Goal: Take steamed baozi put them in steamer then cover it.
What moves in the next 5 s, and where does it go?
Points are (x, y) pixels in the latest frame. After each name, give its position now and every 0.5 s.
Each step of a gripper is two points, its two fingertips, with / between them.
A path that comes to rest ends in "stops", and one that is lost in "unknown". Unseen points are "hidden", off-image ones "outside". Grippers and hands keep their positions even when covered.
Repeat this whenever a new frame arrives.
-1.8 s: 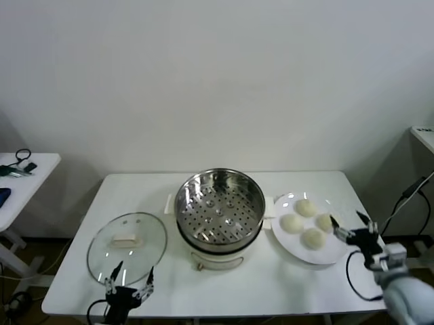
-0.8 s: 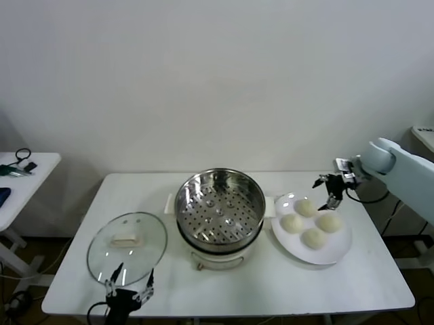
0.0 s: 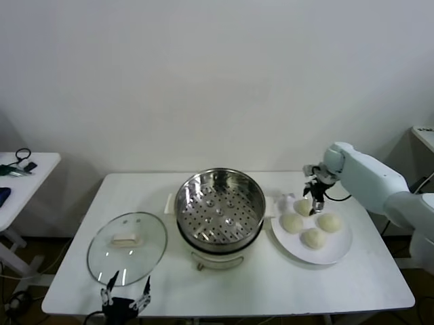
white baozi: (304, 208) (304, 208) (303, 196) (268, 186) (236, 179) (229, 184) (223, 188) (218, 192) stops
robot's right gripper: (306, 197)/(311, 217) (307, 200)/(311, 216) (301, 184)/(306, 198) (252, 157)/(267, 168) (221, 186)/(238, 190) (210, 189)/(229, 193) (217, 173)/(241, 183) (285, 171)/(299, 193) (299, 205)/(305, 227) (296, 213)/(300, 235) (292, 215)/(294, 232)

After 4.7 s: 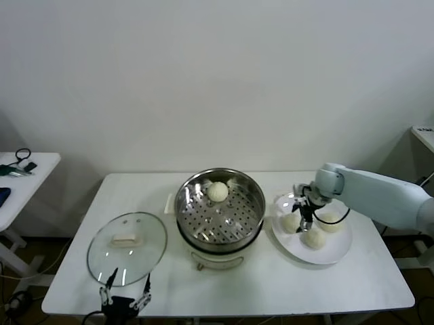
white baozi: (292, 223) (291, 215) (280, 173) (223, 183) (204, 201) (201, 211) stops
white baozi: (314, 238) (314, 238) (314, 238) (314, 238) (314, 238) (314, 238) (314, 238) (314, 238) (314, 238) (314, 238) (310, 225)
robot's right gripper: (293, 214)/(296, 233) (292, 210)/(294, 226) (271, 160)/(274, 178) (212, 175)/(215, 194) (202, 196)/(205, 215) (200, 199)/(204, 222) (233, 177)/(241, 202) (304, 195)/(312, 219) (318, 222)/(325, 247) (316, 227)/(323, 251) (313, 230)/(319, 250)

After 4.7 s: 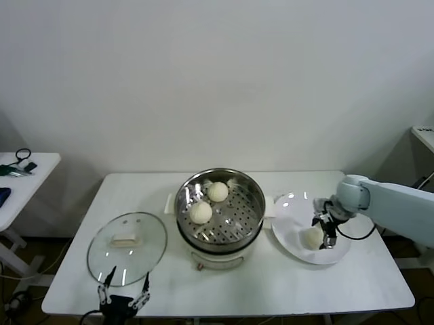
white baozi: (314, 238) (308, 216) (302, 194) (251, 190) (228, 222) (224, 232) stops
robot's right gripper: (315, 228)/(321, 252) (313, 229)/(318, 247) (291, 181)/(303, 199) (229, 189)/(252, 199) (217, 225)/(240, 228) (210, 235)/(236, 236) (227, 210)/(255, 216) (301, 180)/(323, 200) (335, 198)/(348, 220) (333, 210)/(342, 232) (330, 215)/(336, 232)

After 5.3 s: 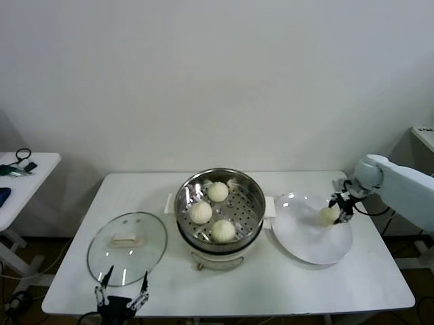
white baozi: (330, 215) (299, 171) (249, 183) (242, 200) (239, 207) stops
robot's left gripper: (113, 266)/(146, 270) (115, 263)/(148, 268) (112, 262)/(145, 267) (110, 262)/(143, 267) (110, 261)/(143, 266) (107, 256)/(141, 260) (101, 241)/(135, 246) (96, 229)/(131, 233) (80, 225)/(115, 232) (98, 235)/(116, 248) (111, 233)/(121, 248)
robot's right gripper: (331, 208)/(337, 225) (296, 164)/(302, 182) (250, 176)/(257, 195) (245, 194)/(251, 212) (239, 196)/(248, 219) (244, 168)/(248, 194) (284, 129)/(270, 151) (322, 141)/(300, 155) (339, 207)/(316, 213) (344, 237)/(319, 239) (345, 243)/(320, 244)

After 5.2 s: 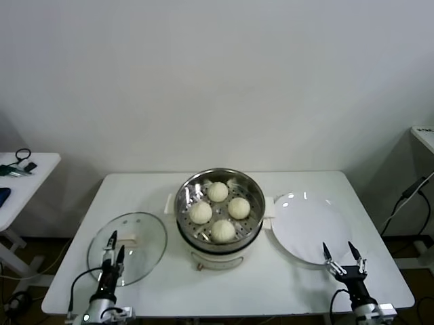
glass lid with white handle: (127, 249) (127, 249) (126, 249) (115, 240) (114, 215) (155, 203) (201, 204) (222, 205) stops
robot's left gripper: (115, 231)/(123, 245) (117, 224)/(123, 237) (120, 230)/(121, 235) (114, 227)/(114, 228) (89, 193)/(91, 195) (138, 178)/(139, 180) (200, 180)/(201, 182) (218, 180)/(218, 182) (218, 184)/(218, 185) (217, 185)/(218, 188) (218, 180)/(223, 195)
robot's right gripper: (346, 245)/(320, 245) (346, 245)/(320, 245) (344, 244)/(318, 245) (346, 240)/(319, 241) (349, 237)/(322, 237) (349, 234)/(322, 235) (348, 231)/(322, 232) (350, 233)/(323, 233) stops

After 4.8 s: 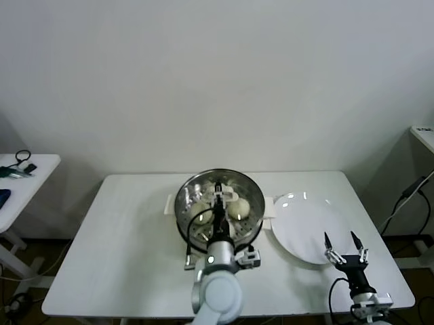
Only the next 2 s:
robot's left gripper: (219, 183)/(221, 193) (211, 182)/(224, 202) (159, 187)/(188, 202) (114, 205)/(145, 210) (111, 224)/(140, 225)

